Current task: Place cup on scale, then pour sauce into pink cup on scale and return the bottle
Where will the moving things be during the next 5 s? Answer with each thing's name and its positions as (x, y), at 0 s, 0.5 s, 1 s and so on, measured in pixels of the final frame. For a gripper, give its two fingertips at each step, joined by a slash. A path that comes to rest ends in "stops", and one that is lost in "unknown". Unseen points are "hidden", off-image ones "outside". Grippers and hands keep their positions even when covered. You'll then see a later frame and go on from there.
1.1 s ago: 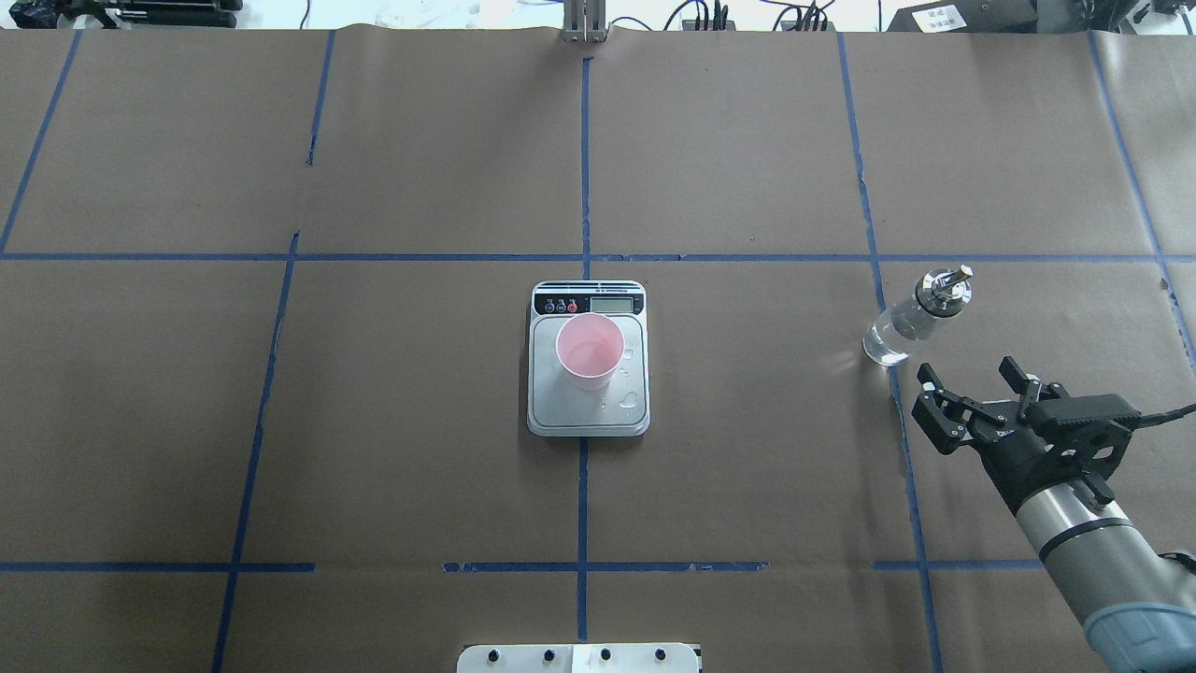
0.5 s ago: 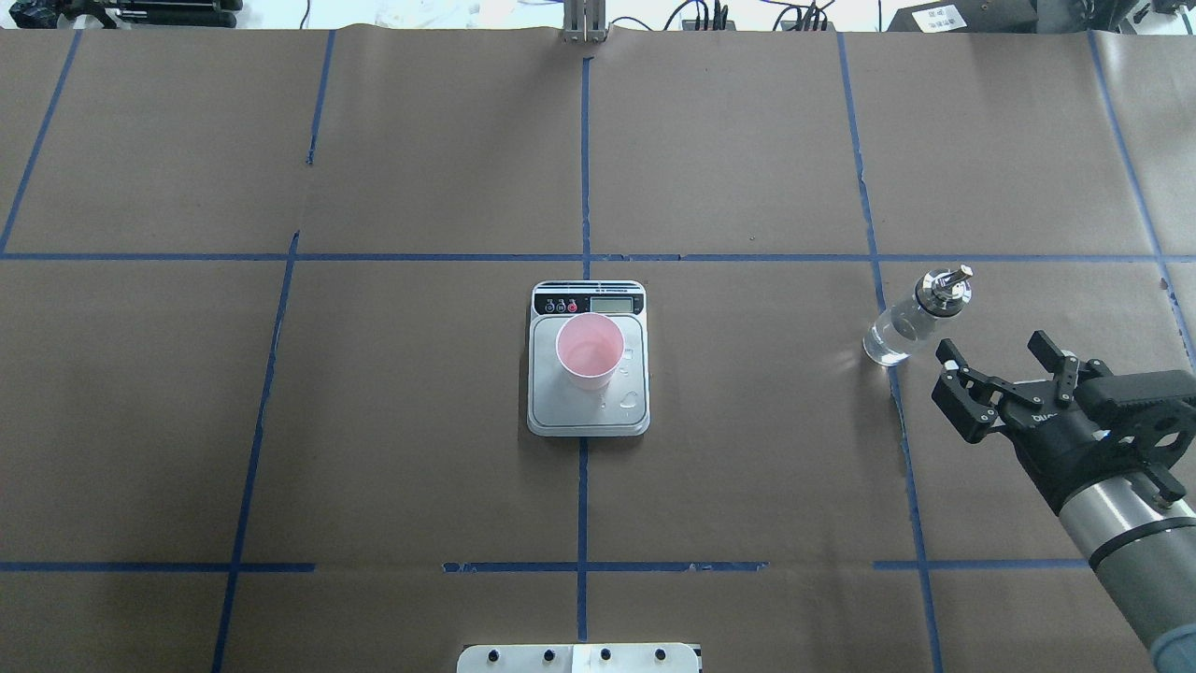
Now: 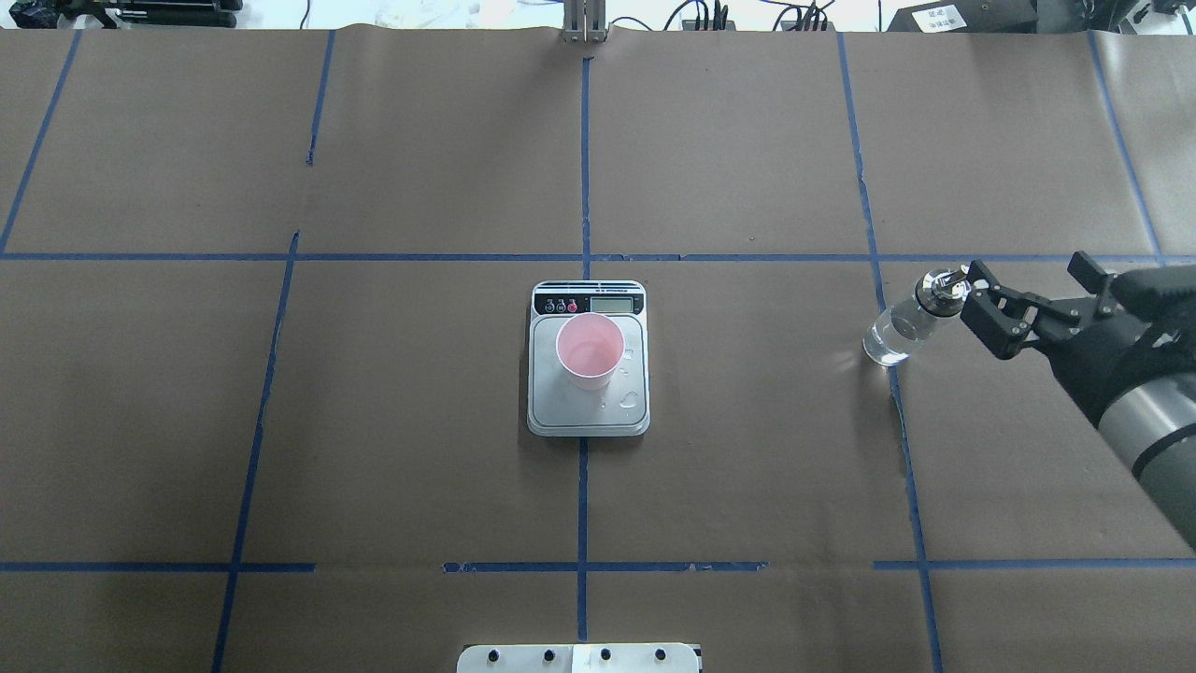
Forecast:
robot's right gripper: (973, 266)/(1066, 259) (1026, 156)/(1115, 154) (1121, 134)/outside outside outside outside outside outside outside outside outside

